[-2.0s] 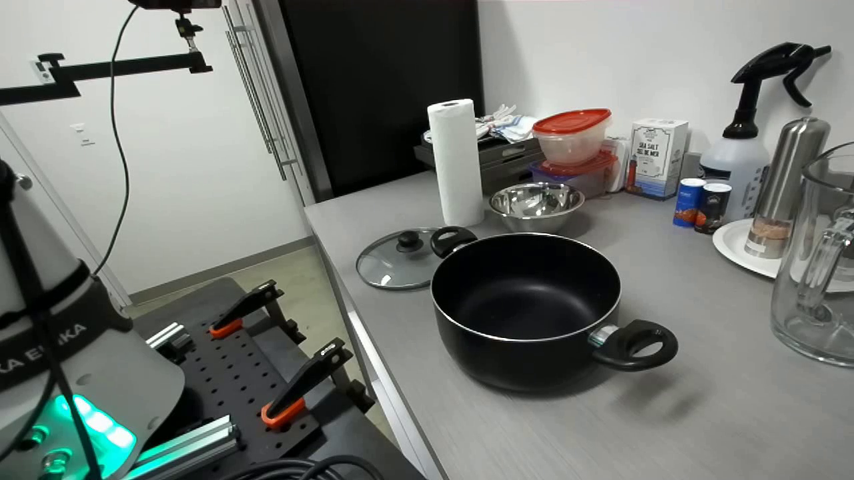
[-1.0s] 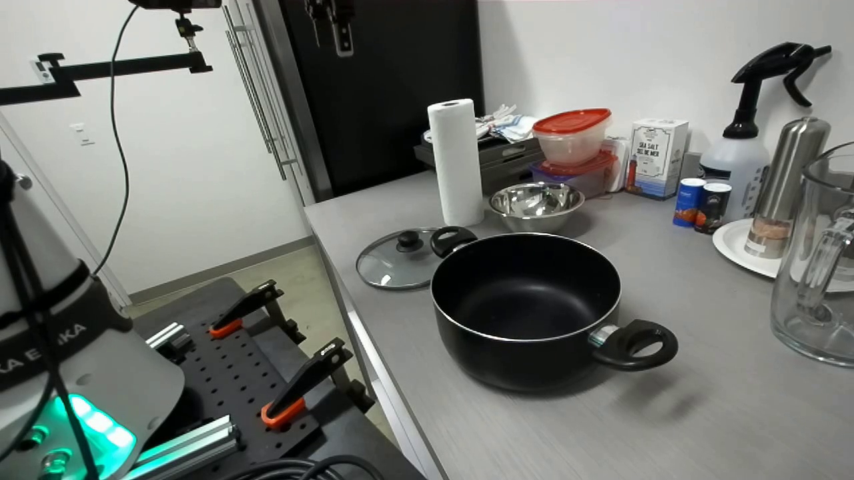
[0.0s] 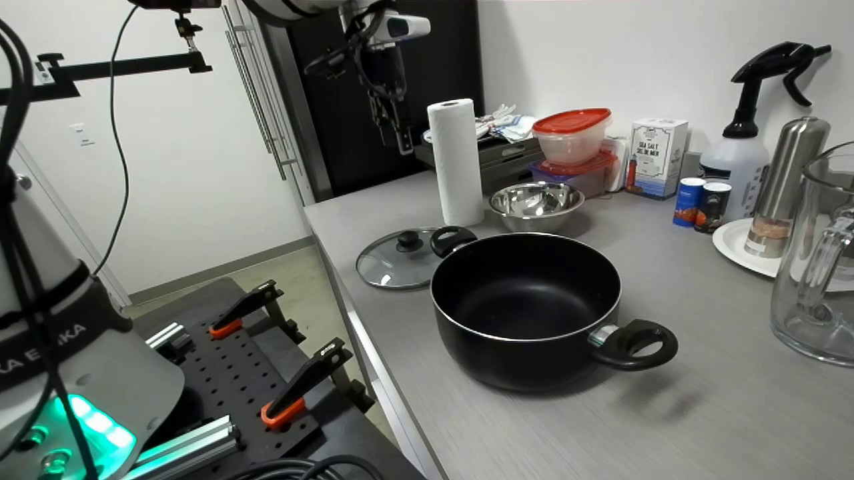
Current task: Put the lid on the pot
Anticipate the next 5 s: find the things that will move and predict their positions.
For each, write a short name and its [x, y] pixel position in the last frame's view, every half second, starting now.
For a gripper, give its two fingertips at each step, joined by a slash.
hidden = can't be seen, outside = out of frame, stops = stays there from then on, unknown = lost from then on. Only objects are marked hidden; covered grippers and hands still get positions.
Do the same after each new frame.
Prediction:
glass lid with black knob: [404, 257] [404, 257] [404, 257] [404, 257] [404, 257] [404, 257] [404, 257] [404, 257] [404, 253] [403, 224] [401, 195]
gripper: [408, 152]/[392, 145] [421, 181]/[405, 172] [426, 212]/[410, 203] [421, 230]/[406, 220] [413, 237]/[398, 224] [413, 240]/[398, 227] [415, 245]/[400, 232] [411, 245]/[403, 238] [411, 244]/[403, 236] [405, 215]/[396, 208] [395, 178]/[386, 172]

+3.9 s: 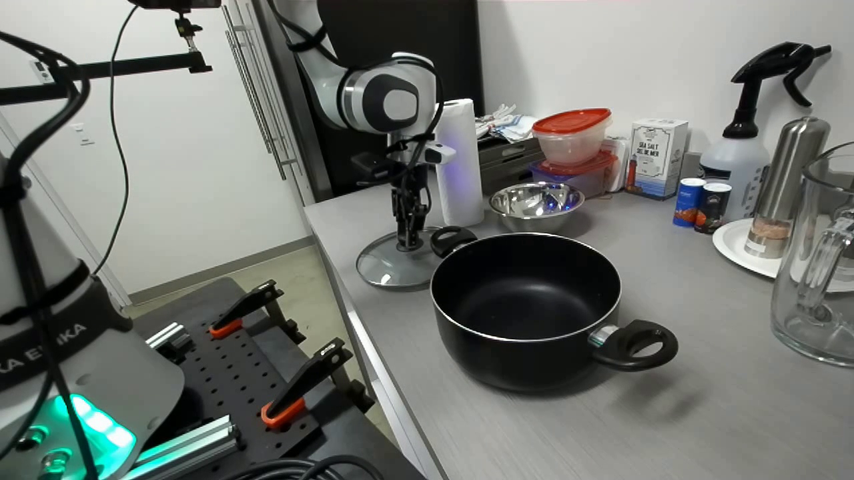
glass lid with black knob: [404, 257] [403, 228] [401, 199] [412, 178] [448, 174] [476, 178] [493, 191] [505, 204] [514, 217] [524, 230] [529, 244]
gripper: [411, 245]/[403, 237] [407, 220]/[398, 213] [395, 182]/[386, 176] [404, 163]/[395, 158] [442, 158]/[435, 152] [469, 162]/[463, 156] [484, 175]/[480, 167] [499, 189]/[498, 179] [509, 202]/[511, 189] [512, 216]/[517, 202] [510, 230]/[518, 214]

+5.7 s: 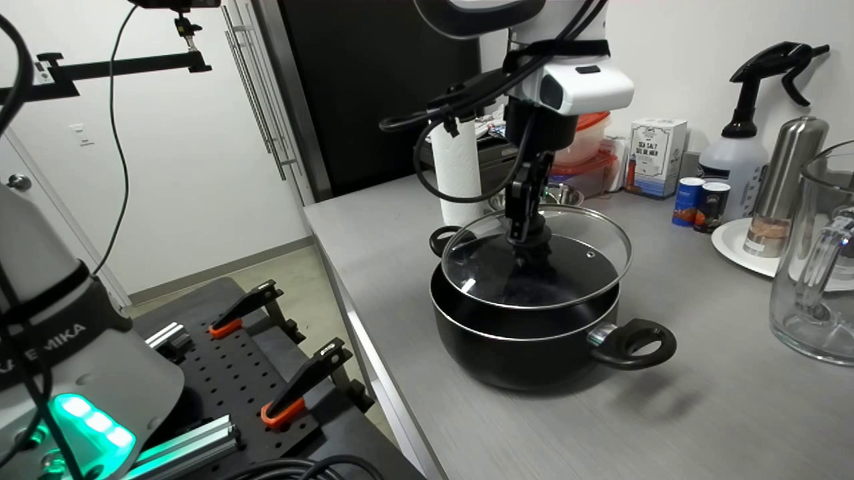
glass lid with black knob: [536, 256] [536, 268] [531, 275] [525, 279] [524, 281] [526, 280] [531, 279] [539, 278] [548, 276] stops
gripper: [519, 240]/[528, 222] [517, 251]/[528, 232] [512, 257]/[524, 239] [506, 260]/[518, 242] [505, 262]/[517, 244] [508, 262]/[520, 244] [513, 261]/[524, 243] [519, 260]/[530, 242] [530, 259]/[541, 240] stops

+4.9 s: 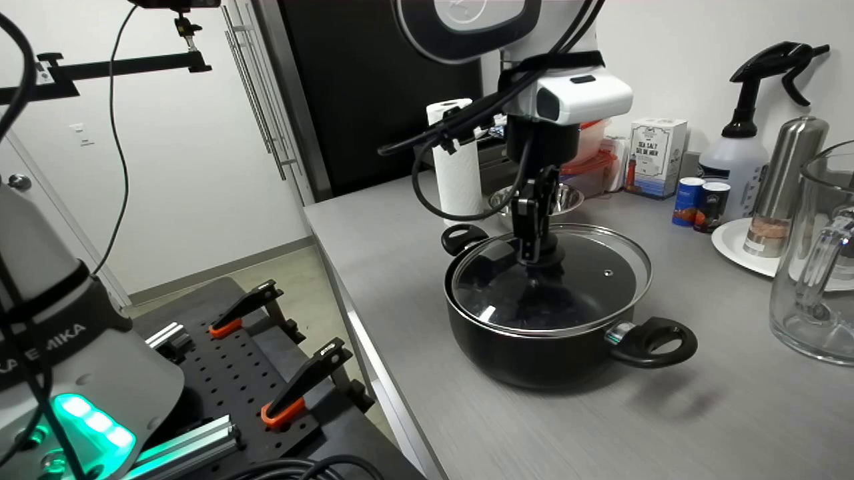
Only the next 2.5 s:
glass lid with black knob: [552, 279] [548, 277] [543, 277] [534, 277] stops
gripper: [531, 260]/[540, 242] [529, 259]/[538, 241] [524, 258]/[533, 241] [516, 259]/[526, 242] [513, 257]/[522, 240] [512, 255]/[525, 232]

